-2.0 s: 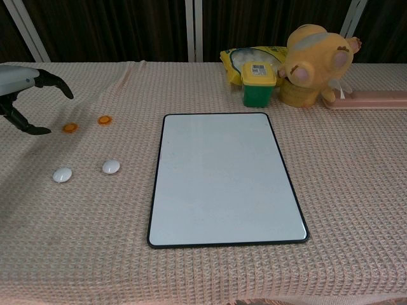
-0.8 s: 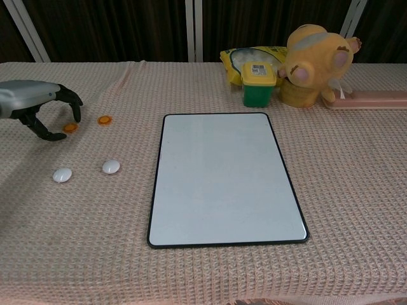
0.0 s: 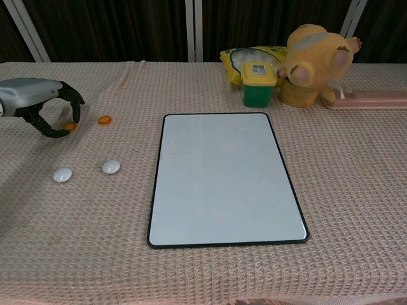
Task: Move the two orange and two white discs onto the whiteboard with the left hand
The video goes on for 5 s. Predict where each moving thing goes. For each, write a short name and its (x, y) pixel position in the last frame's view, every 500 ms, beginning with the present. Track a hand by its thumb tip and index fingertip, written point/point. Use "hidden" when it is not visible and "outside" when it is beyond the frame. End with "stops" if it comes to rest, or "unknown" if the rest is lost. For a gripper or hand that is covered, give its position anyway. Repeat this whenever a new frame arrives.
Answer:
orange disc: (70, 126) (88, 119) (170, 128) (220, 135) (222, 146) stops
orange disc: (105, 120) (105, 120) (105, 120) hidden (105, 120) (105, 120) (105, 120) (104, 121) (104, 121) (119, 125) (156, 140)
left robot hand: (69, 132)/(76, 122) (87, 126)/(95, 114) (169, 135)/(179, 124) (219, 141)/(229, 131) (173, 121)/(189, 90) (109, 116)/(122, 98) (100, 131)/(111, 116) (102, 128)/(109, 116) (101, 126)/(108, 115) (115, 131)/(122, 119) (152, 147)/(161, 134)

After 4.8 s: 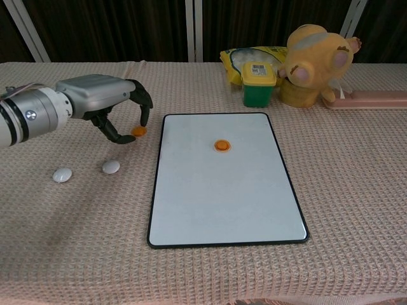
orange disc: (139, 132) (182, 152) (191, 147) (199, 144) (201, 145) (201, 146) (203, 146) stops
left robot hand: (135, 138)/(143, 126) (178, 159)/(187, 146) (188, 154)/(196, 141) (196, 151)/(204, 138) (198, 150)/(206, 138) (198, 152)/(205, 140) (200, 152)/(206, 141) (201, 152)/(208, 140) (200, 151)/(218, 132) (197, 152)/(212, 123) (115, 138)/(138, 103)

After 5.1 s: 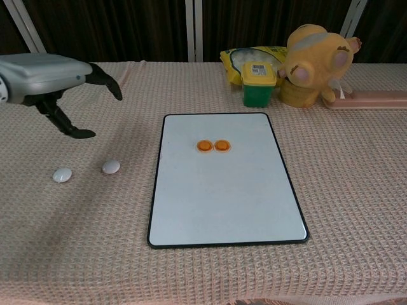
white disc: (62, 175) (62, 175) (62, 175) (62, 175) (62, 176) (67, 173) (145, 162) (212, 153) (225, 157) (224, 162) (223, 164)
left robot hand: (95, 134)/(120, 99) (46, 176)/(69, 144) (52, 189)/(68, 166) (54, 186)/(68, 168) (57, 185)/(68, 168) (62, 182)/(72, 165) (139, 170)/(150, 154) (207, 161)/(218, 146) (221, 164)/(230, 151) (219, 169)/(229, 155) (210, 164)/(224, 148)

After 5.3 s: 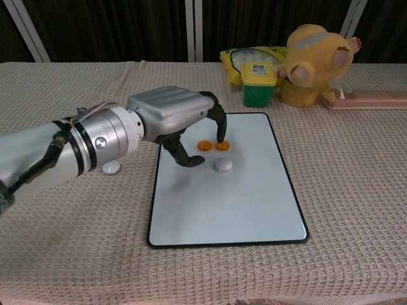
white disc: (111, 166) hidden (111, 166) (111, 166) (111, 166) (111, 166) (116, 165) (144, 158) (187, 161) (203, 164) (204, 166)
left robot hand: (204, 159)/(220, 142) (121, 166)/(137, 147) (112, 173)/(126, 154) (109, 174)/(121, 159) (108, 173)/(119, 159) (106, 174)/(117, 160) (111, 172)/(120, 158) (140, 166)/(148, 151) (182, 169)/(190, 154) (199, 172)/(206, 157) (201, 173)/(208, 159)

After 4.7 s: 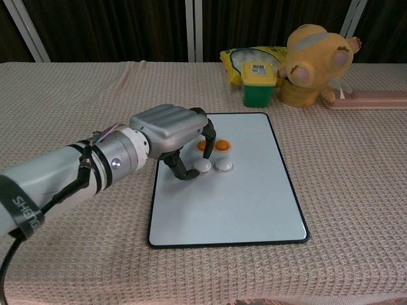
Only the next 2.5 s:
left robot hand: (198, 172)/(206, 158) (202, 173)/(209, 159) (202, 172)/(209, 158) (201, 172)/(210, 157) (195, 168)/(210, 146) (179, 144)/(198, 116)

